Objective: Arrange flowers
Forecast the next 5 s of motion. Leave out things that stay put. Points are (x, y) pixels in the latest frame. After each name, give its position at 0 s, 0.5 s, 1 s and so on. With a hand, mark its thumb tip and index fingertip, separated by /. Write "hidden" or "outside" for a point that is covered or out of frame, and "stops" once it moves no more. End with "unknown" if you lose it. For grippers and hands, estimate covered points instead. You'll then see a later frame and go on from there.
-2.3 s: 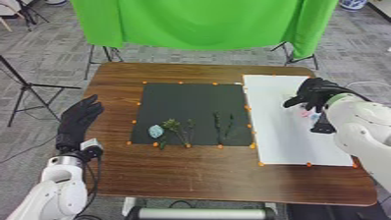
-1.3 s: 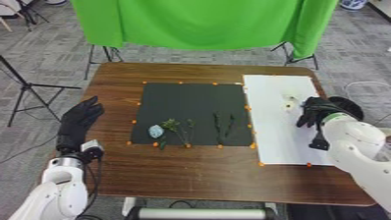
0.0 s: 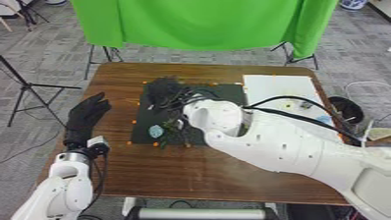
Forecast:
pink flower: (151, 108) (148, 112) (155, 115) (164, 116) (168, 116) stops
light blue flower: (323, 119) (323, 119) (323, 119) (323, 119) (323, 119) (323, 119) (323, 119) (323, 119) (321, 116) (317, 109) (312, 102)
right hand: (153, 108)/(149, 103) (151, 112)/(145, 107) (157, 114)/(151, 110) (166, 116)/(160, 113) (169, 113)/(161, 108) (171, 108)/(162, 103) (253, 74)/(230, 67) (321, 70)/(297, 61) (330, 101)/(318, 94) (324, 102)/(313, 98) (318, 103)/(308, 102)

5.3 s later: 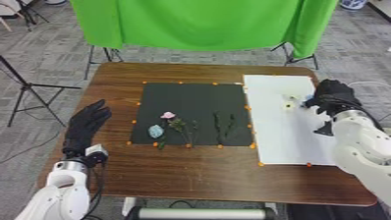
light blue flower: (310, 98) (215, 104) (162, 111) (169, 117) (175, 119) (175, 119) (177, 118) (179, 118) (179, 120) stops
right hand: (315, 104)/(305, 104) (220, 108)/(213, 103) (166, 113)/(161, 106) (173, 118)/(167, 112) (179, 119)/(173, 113) (179, 119)/(173, 113) (181, 118)/(175, 112) (185, 108)/(180, 98) (188, 91)/(186, 76) (209, 81)/(204, 64) (299, 97)/(272, 95)

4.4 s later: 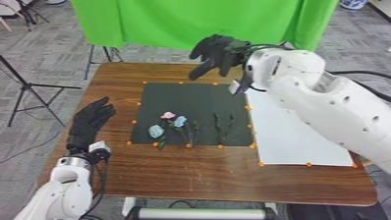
small white flower with dark centre: hidden (288, 106) hidden hidden hidden hidden hidden hidden hidden hidden (204, 93)
right hand: (191, 78)/(191, 57) (281, 93)/(259, 89) (298, 102)/(277, 101) (296, 109)/(282, 108) (287, 114)/(278, 113) (245, 110)/(238, 111) (203, 105)/(198, 108) (195, 117)/(188, 119) (198, 121)/(191, 123) (198, 105)/(191, 107) (199, 91)/(192, 90)

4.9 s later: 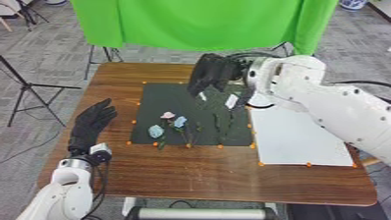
small white flower with dark centre: (202, 95) (206, 94) (203, 106) (200, 127) (194, 123) stops
dark grey-blue flower: hidden hidden hidden (307, 105) (307, 105) hidden (307, 105) (307, 105) (307, 105) (304, 96) (274, 83)
right hand: (199, 93)/(191, 95) (198, 93)/(192, 86) (195, 108)/(189, 99) (194, 130)/(189, 123) (189, 119)/(185, 109) (201, 96)/(197, 84) (272, 69)/(276, 56) (313, 93)/(295, 94) (313, 105)/(298, 106) (308, 101)/(298, 99) (279, 85)/(270, 83)

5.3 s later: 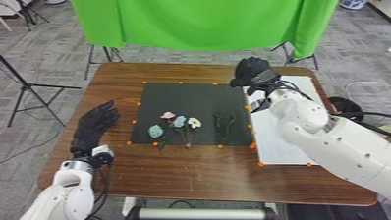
dark grey-blue flower: (235, 83) (227, 97) (219, 110) stops
large white flower: hidden hidden (291, 95) (291, 95) (291, 95) (291, 95) (291, 95) (285, 99) (273, 106) (261, 116) (248, 130)
right hand: (241, 85)/(232, 82) (232, 99)/(225, 95) (224, 112)/(218, 108) (252, 98)/(240, 96) (280, 84)/(261, 84) (294, 94)/(276, 95) (295, 103)/(285, 102) (289, 106)/(281, 102) (278, 111)/(267, 103) (265, 119)/(253, 110) (251, 130)/(240, 122)

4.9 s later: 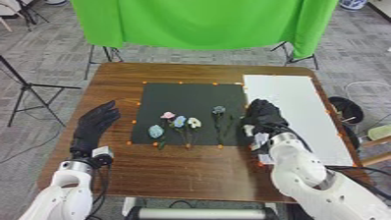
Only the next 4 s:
large white flower: (250, 130) (241, 130) (238, 126) stops
left hand: (120, 115)/(114, 101) (120, 116)/(115, 102) (120, 116)/(115, 103) (118, 115)/(114, 102) (113, 106)/(109, 94) (108, 97)/(102, 84) (106, 93)/(100, 81) stops
right hand: (253, 130)/(242, 122) (245, 131)/(232, 123) (244, 131)/(227, 121) (281, 107)/(255, 82) (323, 84)/(284, 58) (365, 62)/(314, 37) (378, 60)/(322, 31) (372, 73)/(315, 36) (365, 86)/(307, 40)

